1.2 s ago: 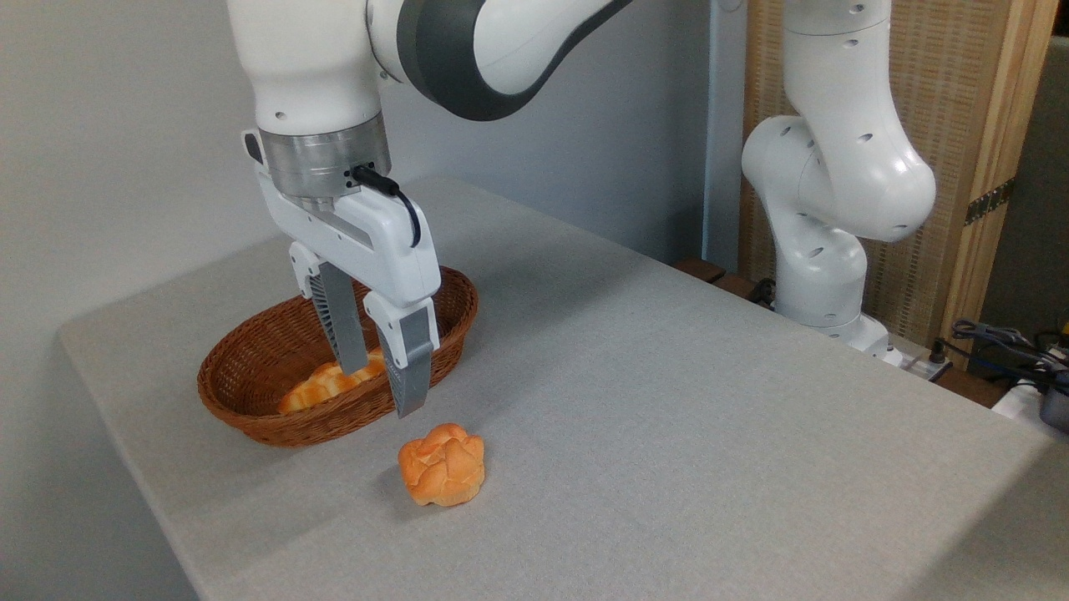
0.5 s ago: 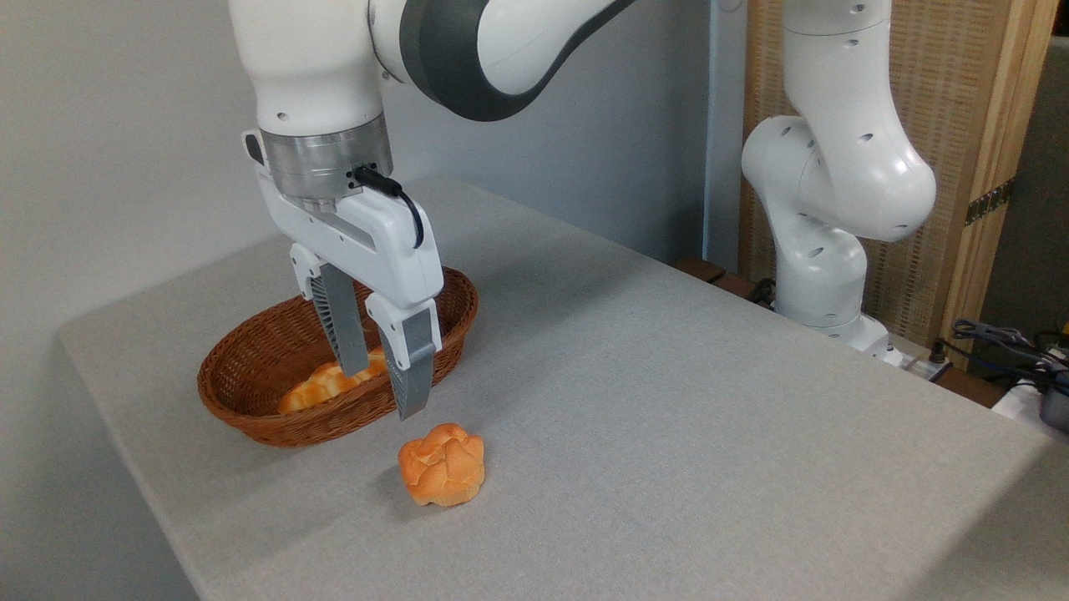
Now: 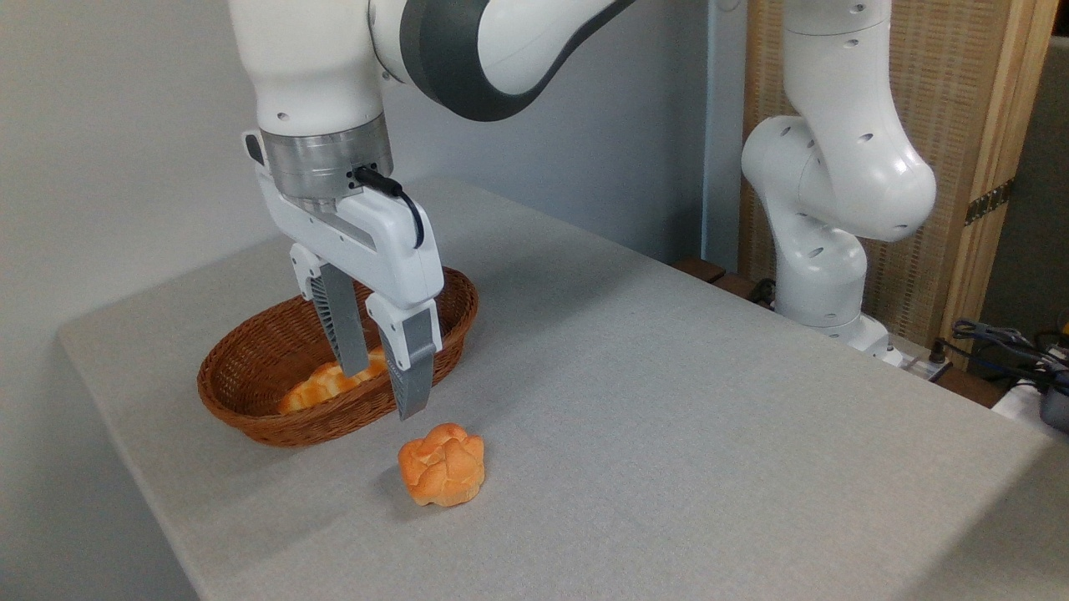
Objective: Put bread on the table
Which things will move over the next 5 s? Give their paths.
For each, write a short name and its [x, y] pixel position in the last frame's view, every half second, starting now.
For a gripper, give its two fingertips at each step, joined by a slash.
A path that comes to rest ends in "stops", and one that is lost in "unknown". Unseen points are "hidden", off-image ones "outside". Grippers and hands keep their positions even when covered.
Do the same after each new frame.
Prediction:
long golden croissant bread: [346, 382] [346, 382] [346, 382] [346, 382] [346, 382] [342, 380] [327, 366] [327, 350] [355, 348] [464, 399] [490, 419]
robot gripper: [354, 372]/[411, 416] [337, 359]/[398, 396] [335, 358]/[388, 389] [332, 358]/[378, 382] [331, 359]/[372, 380] [333, 362]/[362, 378] [322, 350]/[342, 364] [323, 332]/[343, 346] [350, 328]/[373, 343] [452, 376]/[479, 395] [471, 390]/[512, 414]

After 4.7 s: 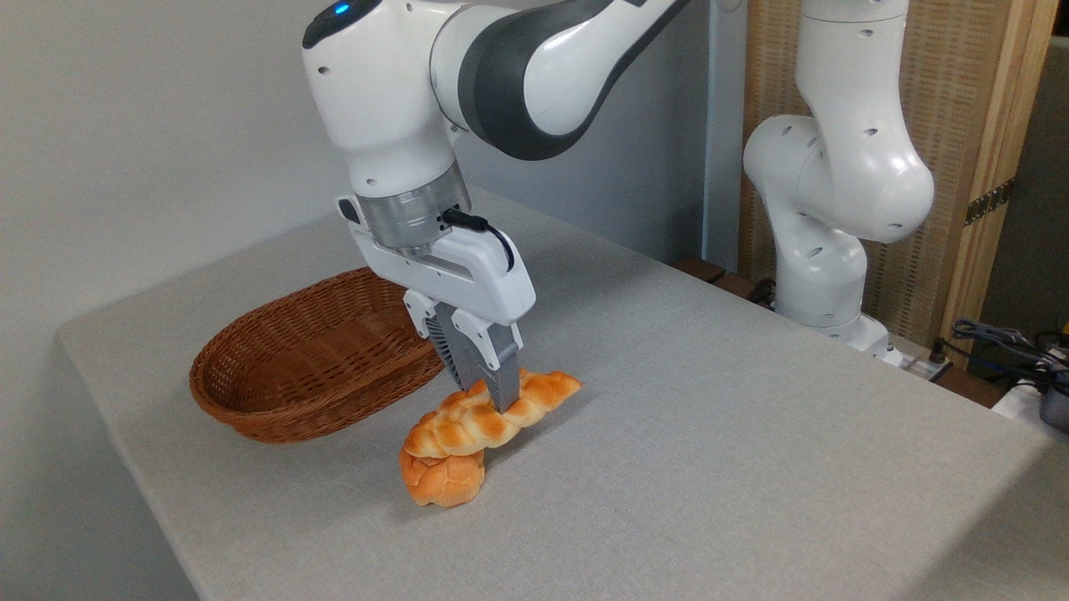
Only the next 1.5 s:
robot gripper: [476, 391]/[506, 411] [468, 389]/[516, 416] [443, 389]/[503, 419] [391, 387]/[451, 421]

